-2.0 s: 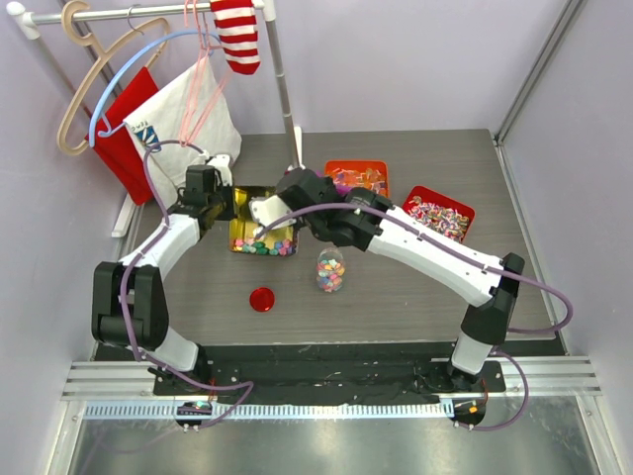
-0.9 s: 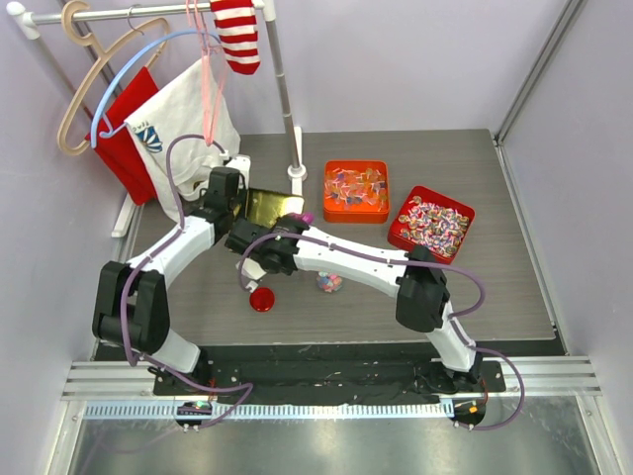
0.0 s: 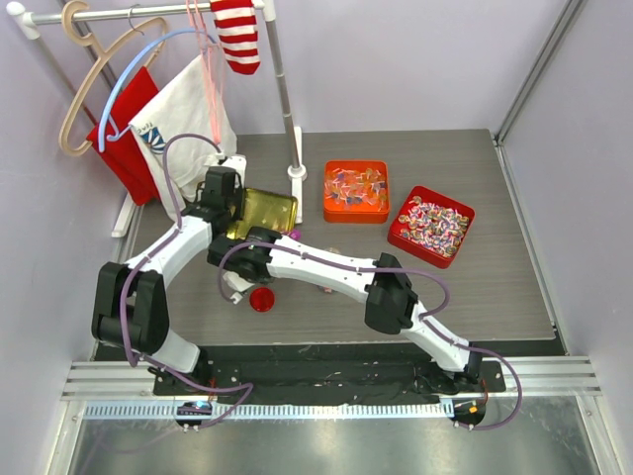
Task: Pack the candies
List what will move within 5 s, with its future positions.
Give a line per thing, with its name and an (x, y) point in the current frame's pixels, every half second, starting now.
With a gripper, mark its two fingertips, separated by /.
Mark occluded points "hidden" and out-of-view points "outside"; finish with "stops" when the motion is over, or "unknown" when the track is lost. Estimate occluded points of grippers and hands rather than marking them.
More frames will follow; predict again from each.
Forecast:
magenta plastic scoop: (268, 236) hidden hidden hidden (281, 227) (294, 207) (299, 205) (297, 204) (289, 211) (277, 227) (274, 232)
robot's left gripper: (232, 206)/(232, 206) (234, 207)/(234, 207) (233, 207)/(234, 207) (235, 203)/(236, 203) (233, 204)/(234, 204) (244, 213)/(245, 213) (259, 220)/(260, 220) (269, 221)/(269, 221) (243, 212)/(244, 212) (235, 214)/(236, 214) (231, 214)/(231, 214)
robot's right gripper: (291, 245)/(285, 238) (295, 251)/(291, 243) (295, 251)/(292, 243) (300, 236)/(298, 228) (295, 233)/(292, 225) (296, 212)/(293, 202) (305, 211)/(302, 201) (297, 213)/(294, 203) (300, 213)/(296, 205) (293, 230)/(288, 223) (287, 235)/(283, 227)

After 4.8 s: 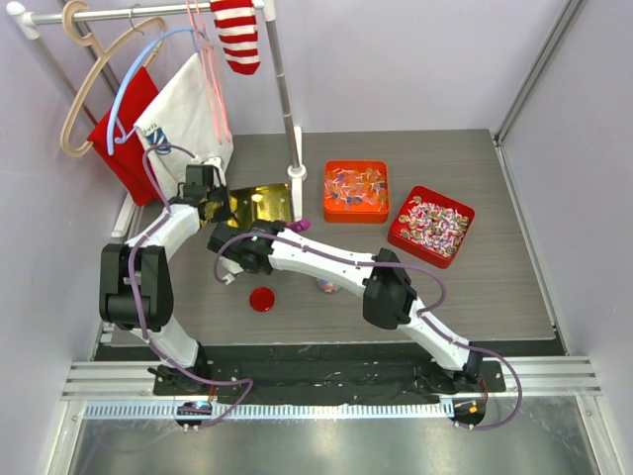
colorful star candies: hidden hidden hidden hidden hidden (255, 247) (255, 244) (254, 240) (253, 236) (254, 232) (259, 226)
robot's right gripper: (289, 232)/(284, 225) (285, 243)/(282, 236) (278, 247)/(276, 239) (273, 248)/(271, 240) (278, 247)/(278, 239) (279, 247)/(279, 239) (278, 247)/(279, 239) (280, 244)/(281, 237) (279, 243)/(281, 236) (280, 240)/(282, 233) (287, 230)/(289, 222)

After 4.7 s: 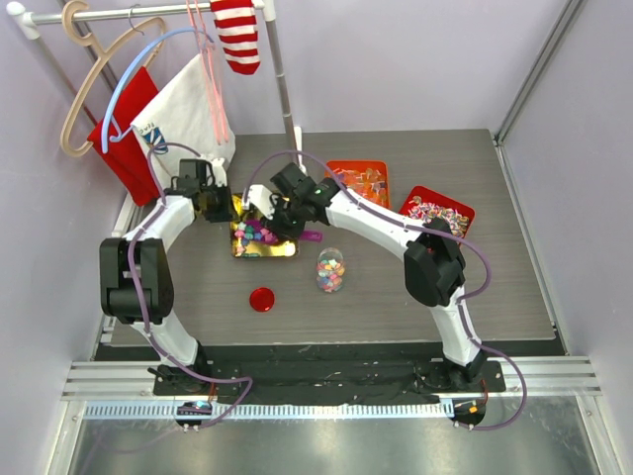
gold square tin: (265, 225) (265, 219) (258, 221) (250, 227) (244, 240) (241, 245) stops
magenta plastic scoop: (281, 231) (289, 224) (320, 208) (352, 222) (372, 238) (379, 243) (375, 242) (372, 241) hidden (390, 229) (378, 243)
colorful star candies: (255, 231) (263, 222) (297, 205) (333, 219) (348, 238) (349, 249) (342, 254) (335, 260) (331, 264) stops
robot's left gripper: (237, 218)/(238, 218) (238, 212)/(239, 212) (233, 215)/(233, 215) (226, 221)/(226, 221) (219, 238)/(219, 238) (213, 239)/(214, 239) (210, 237)/(211, 237) (206, 235)/(211, 236) (206, 233)/(215, 232) (203, 230)/(228, 229) (212, 231)/(240, 234)
robot's right gripper: (282, 238)/(284, 230) (290, 229)/(292, 221) (322, 203)/(325, 195) (359, 227)/(360, 218) (381, 243)/(382, 233) (383, 249)/(382, 240) (383, 249)/(381, 240) (384, 246)/(382, 237) (385, 240)/(383, 230) (390, 218)/(391, 209) (377, 248)/(380, 240)

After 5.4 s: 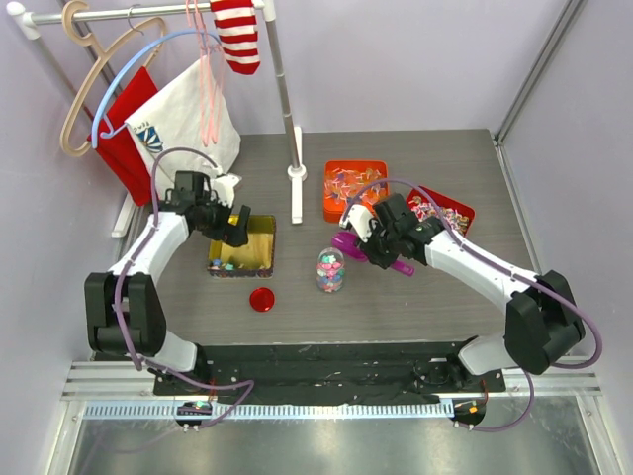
magenta plastic scoop: (372, 253) (376, 258) (383, 255) (393, 257) stops
robot's left gripper: (222, 229)/(248, 241) (243, 251)/(261, 278) (250, 267)/(261, 297) (253, 267)/(262, 292) (255, 273)/(261, 290) (257, 268)/(263, 286) (252, 260)/(262, 287) (254, 277)/(258, 296) (253, 289)/(256, 308) (256, 281)/(260, 299) (262, 284)/(263, 284)
robot's right gripper: (372, 260)/(376, 253) (375, 265)/(380, 258) (383, 261)/(388, 255) (390, 254)/(396, 247) stops

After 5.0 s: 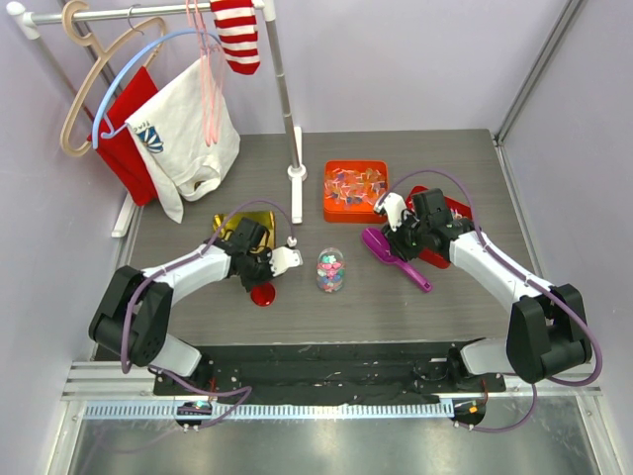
red jar lid: (262, 293) (270, 279) (297, 231) (305, 225) (309, 225) (313, 226) (318, 225) (319, 227) (323, 231) (321, 236) hidden
robot's left gripper: (262, 283)/(263, 284) (270, 269)/(270, 269) (294, 220)/(294, 220) (306, 212)/(306, 212) (306, 212)/(306, 212) (306, 217)/(306, 217) (317, 219)/(317, 219) (321, 218)/(321, 218) (324, 223)/(324, 223) (311, 201)/(322, 219) (278, 179)/(293, 205)
robot's right gripper: (393, 253)/(398, 246) (379, 239)/(386, 230) (349, 230)/(351, 219) (321, 224)/(325, 215) (319, 222)/(327, 210) (348, 241)/(353, 212) (345, 242)/(342, 215) (337, 244)/(333, 221) (322, 237)/(322, 233) stops

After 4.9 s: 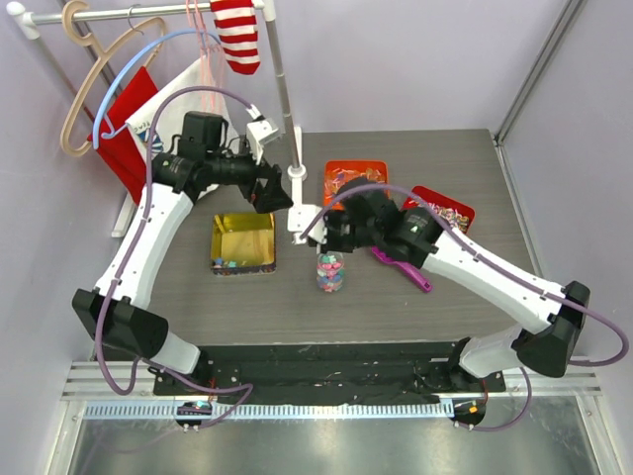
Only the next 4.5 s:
red jar lid: hidden hidden (321, 233) (323, 232) (324, 231) (323, 231) (326, 233) (334, 236) hidden hidden
robot's left gripper: (278, 177)/(294, 202) (295, 203)/(294, 228) (314, 227)/(309, 250) (326, 238)/(324, 249) (326, 239)/(325, 245) (325, 235)/(324, 239) (323, 243)/(323, 247) (333, 246)/(333, 247) (338, 243)/(339, 244) (339, 243)/(339, 243)
robot's right gripper: (318, 237)/(318, 232) (329, 243)/(329, 239) (322, 241)/(321, 238) (318, 239)/(318, 236) (320, 236)/(319, 233) (323, 240)/(321, 226) (351, 239)/(358, 205) (359, 252)/(363, 213) (341, 251)/(341, 212) (337, 248)/(337, 210)

